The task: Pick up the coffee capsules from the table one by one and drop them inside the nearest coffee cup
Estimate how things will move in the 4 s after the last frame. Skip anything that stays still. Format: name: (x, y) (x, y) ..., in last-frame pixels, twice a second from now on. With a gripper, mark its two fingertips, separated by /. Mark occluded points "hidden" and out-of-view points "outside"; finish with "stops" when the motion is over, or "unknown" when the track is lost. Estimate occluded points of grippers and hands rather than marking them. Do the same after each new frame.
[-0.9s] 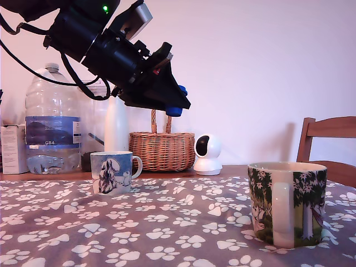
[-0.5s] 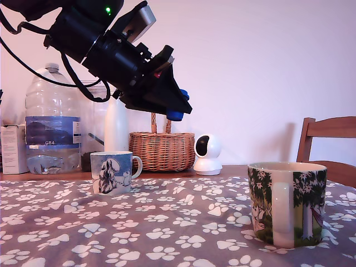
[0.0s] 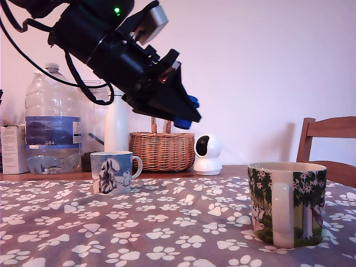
blue coffee capsule: (186, 112) (217, 114) (248, 115) (245, 128) (266, 113) (278, 125) hidden hidden hidden
gripper: (192, 121)/(200, 119) (222, 125)/(231, 122) (254, 129)/(265, 126) (250, 141)/(262, 140) (269, 120)/(282, 118) (285, 145)/(298, 146) (287, 142)/(305, 144) (288, 135)/(321, 137) (286, 124)/(293, 123)

